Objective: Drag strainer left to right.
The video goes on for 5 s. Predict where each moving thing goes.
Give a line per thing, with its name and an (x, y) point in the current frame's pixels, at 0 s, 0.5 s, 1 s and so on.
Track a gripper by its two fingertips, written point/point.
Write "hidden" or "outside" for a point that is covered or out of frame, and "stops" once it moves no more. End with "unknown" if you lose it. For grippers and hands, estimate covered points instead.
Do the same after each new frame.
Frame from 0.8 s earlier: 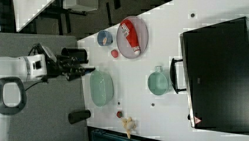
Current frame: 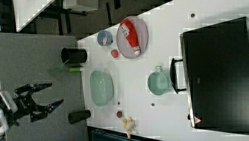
green oval strainer: (102, 88) (102, 88) (102, 88) (102, 88) (102, 88) (103, 89) (106, 87) (111, 85) (120, 82) (128, 83) (134, 83)
black robot gripper: (52, 84)/(63, 100) (66, 84)/(74, 99) (81, 84)/(85, 98) (96, 81)/(98, 94) (100, 81)/(102, 95) (103, 82)/(106, 96) (107, 80)/(110, 96) (113, 78)/(115, 93) (123, 74)/(124, 91) (132, 73)/(134, 91) (136, 72)/(138, 90)

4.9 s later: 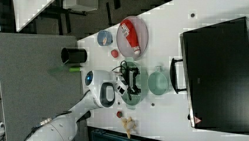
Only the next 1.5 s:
black robot gripper: (139, 72)/(140, 91) (127, 69)/(130, 86) (114, 66)/(120, 81) (103, 64)/(111, 76)

